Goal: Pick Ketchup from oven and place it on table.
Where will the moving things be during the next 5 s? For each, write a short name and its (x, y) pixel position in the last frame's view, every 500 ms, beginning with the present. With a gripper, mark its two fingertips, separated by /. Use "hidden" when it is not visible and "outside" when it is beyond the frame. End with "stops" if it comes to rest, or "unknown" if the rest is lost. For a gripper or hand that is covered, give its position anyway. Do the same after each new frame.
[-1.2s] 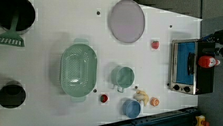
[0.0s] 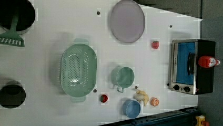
red ketchup bottle: (208, 62) (208, 62) (208, 62) (208, 62) (209, 62) (214, 57) (220, 48) (196, 48) (170, 52) (158, 56) (149, 62)
black robot gripper: outside outside (217, 54)/(216, 72) (213, 56)/(213, 70) (213, 56)/(212, 69) outside outside outside (165, 52)/(165, 53) (154, 57)/(153, 58) (146, 61)/(144, 62)

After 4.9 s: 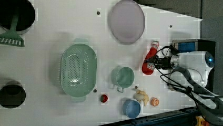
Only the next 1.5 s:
red ketchup bottle: (150, 60) (148, 66) (147, 65) (147, 65)
black robot gripper: (147, 60)/(144, 61) (145, 62)/(144, 66) (174, 48)/(183, 61) outside

